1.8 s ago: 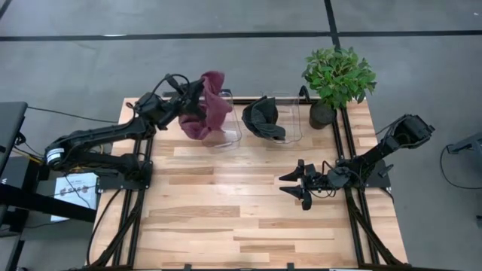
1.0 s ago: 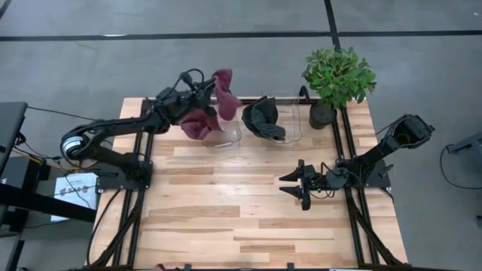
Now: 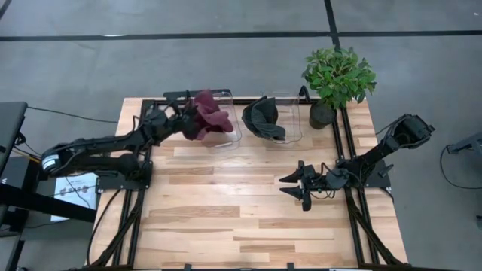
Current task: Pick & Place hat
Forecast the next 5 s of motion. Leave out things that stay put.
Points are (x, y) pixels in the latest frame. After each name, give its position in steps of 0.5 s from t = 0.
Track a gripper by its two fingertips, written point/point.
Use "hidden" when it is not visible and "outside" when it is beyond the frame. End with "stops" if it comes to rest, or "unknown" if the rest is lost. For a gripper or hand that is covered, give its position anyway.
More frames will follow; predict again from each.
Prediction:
robot's left gripper: (199, 106)/(199, 107) (200, 120)/(200, 121) (198, 119)/(198, 120) (195, 122)/(196, 123) (192, 122)/(193, 123) (190, 120)/(193, 126) (190, 125)/(193, 131) (201, 164)/(201, 171) (196, 179)/(193, 186) (173, 178)/(167, 184) (171, 190)/(165, 195)
robot's right gripper: (280, 189)/(279, 181) (280, 189)/(279, 181) (280, 189)/(279, 181) (280, 189)/(279, 181) (280, 189)/(279, 181) (280, 189)/(279, 181) (280, 189)/(279, 181) (280, 189)/(279, 182) (280, 183)/(279, 176) (304, 190)/(301, 180) (316, 186)/(313, 176)

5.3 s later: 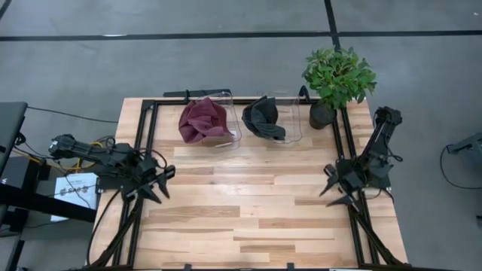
robot's left gripper: (170, 198)/(163, 202) (160, 202)/(152, 207) (190, 172)/(186, 178) stops
robot's right gripper: (325, 205)/(319, 196) (324, 210)/(317, 201) (299, 182)/(297, 174) (298, 178)/(296, 170) stops

